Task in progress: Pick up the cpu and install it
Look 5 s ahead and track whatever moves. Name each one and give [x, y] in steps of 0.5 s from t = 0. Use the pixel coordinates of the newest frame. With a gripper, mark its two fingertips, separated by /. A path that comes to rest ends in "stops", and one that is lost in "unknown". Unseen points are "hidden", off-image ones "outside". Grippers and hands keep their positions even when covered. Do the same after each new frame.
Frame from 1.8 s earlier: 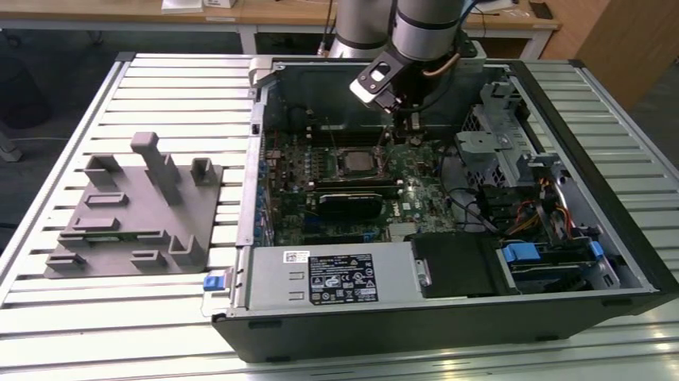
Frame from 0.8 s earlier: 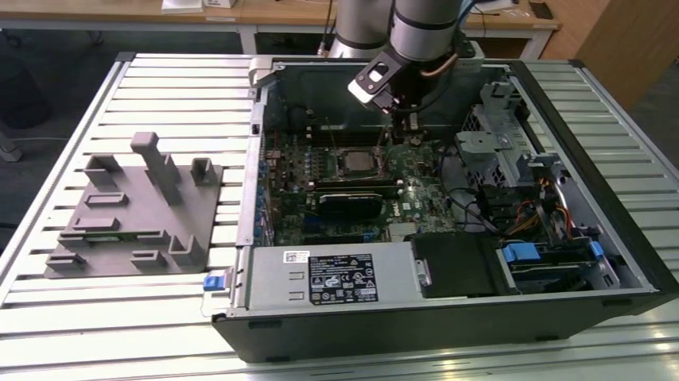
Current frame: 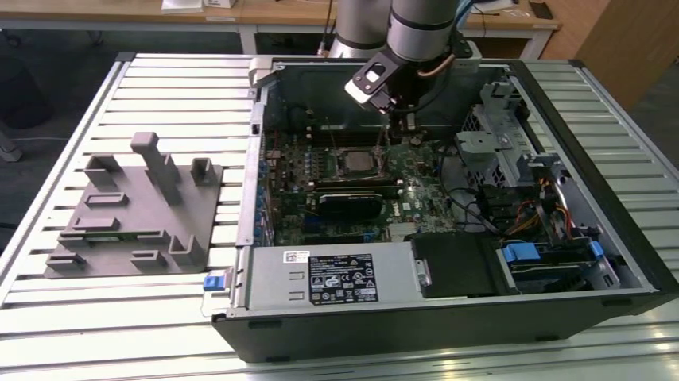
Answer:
metal CPU socket retention plate: [380, 148] [379, 148] [378, 147] [372, 152] [361, 161] stops
gripper: [393, 147]/[393, 147] [392, 147]/[392, 147] [390, 147]/[390, 147] [388, 147]/[388, 147] [383, 149]/[383, 149] [371, 152]/[371, 152] [362, 154]/[362, 153] [356, 155]/[356, 154] [352, 157]/[352, 157] [350, 159]/[350, 159] [348, 162]/[348, 162]

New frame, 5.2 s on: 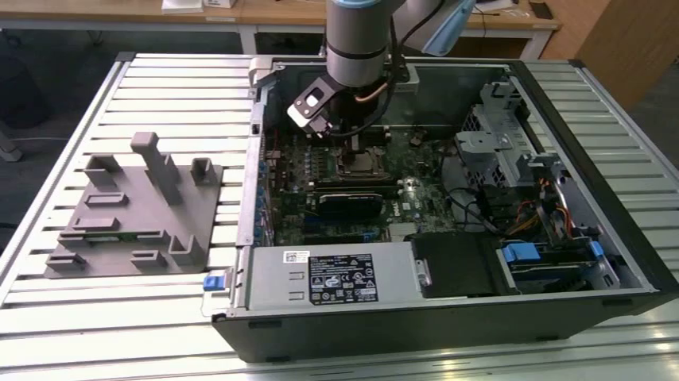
gripper: [348, 163]/[348, 163] [348, 165]/[348, 165] [348, 166]/[348, 166] [349, 165]/[349, 165] [349, 162]/[349, 162] [350, 162]/[350, 162] [355, 162]/[355, 162] [358, 162]/[358, 162] stops

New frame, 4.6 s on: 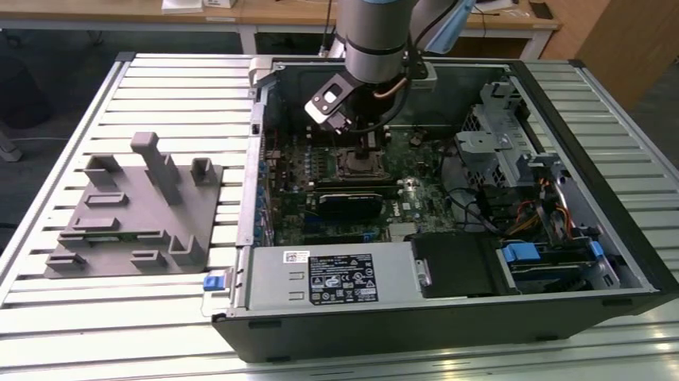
gripper: [361, 161]/[361, 161] [362, 159]/[362, 159] [362, 155]/[362, 155] [363, 150]/[363, 150] [363, 145]/[363, 145] [364, 138]/[364, 138] stops

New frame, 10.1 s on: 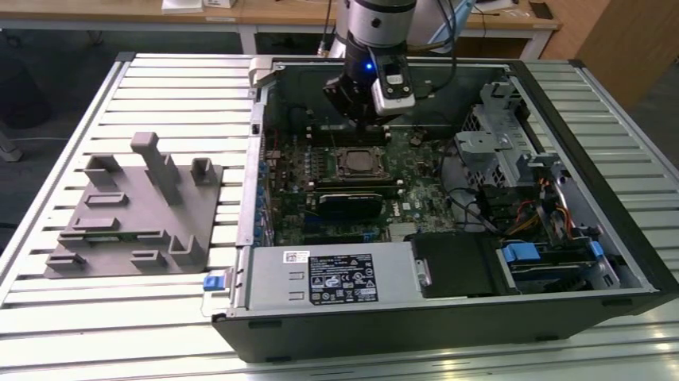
gripper: [359, 142]/[359, 141] [360, 142]/[360, 142] [360, 143]/[359, 143] [359, 143]/[359, 143] [359, 144]/[359, 144] [356, 144]/[356, 144] [346, 145]/[346, 145] [337, 145]/[337, 145] [330, 145]/[330, 145] [324, 145]/[324, 145] [321, 142]/[321, 142]

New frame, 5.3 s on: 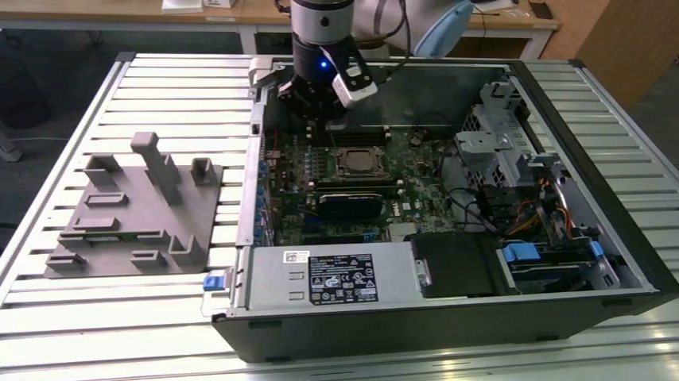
gripper: [321, 139]/[320, 139] [320, 135]/[320, 135] [321, 134]/[321, 134] [324, 134]/[324, 134] [331, 134]/[331, 134] [336, 134]/[336, 134] [336, 134]/[336, 134] [334, 137]/[334, 137] [327, 137]/[326, 138] stops

